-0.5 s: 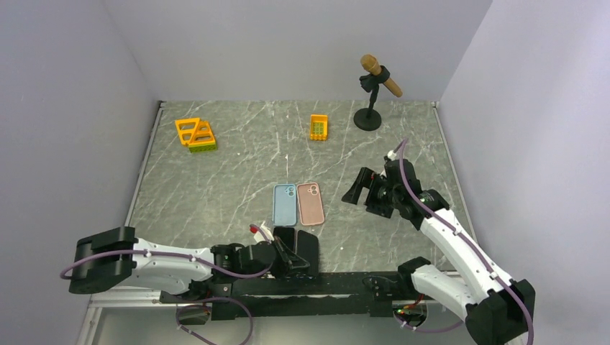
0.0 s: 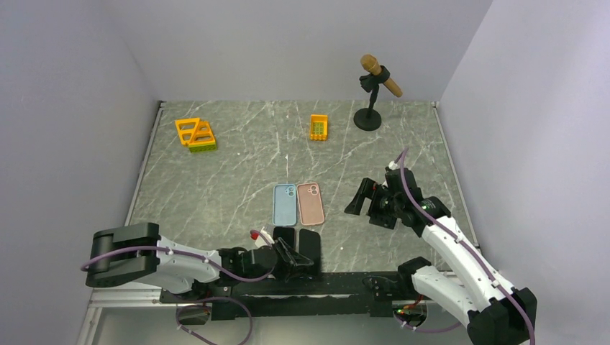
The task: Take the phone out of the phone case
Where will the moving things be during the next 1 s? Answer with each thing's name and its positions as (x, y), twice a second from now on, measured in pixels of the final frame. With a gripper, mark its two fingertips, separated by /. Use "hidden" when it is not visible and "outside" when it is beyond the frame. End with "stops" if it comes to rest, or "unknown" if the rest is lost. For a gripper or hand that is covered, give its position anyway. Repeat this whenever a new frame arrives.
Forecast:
robot's left gripper: (308, 268)/(312, 261) (301, 279)/(314, 258) (292, 234)/(307, 215)
robot's right gripper: (347, 210)/(370, 220) (348, 203)/(371, 213) (358, 189)/(384, 198)

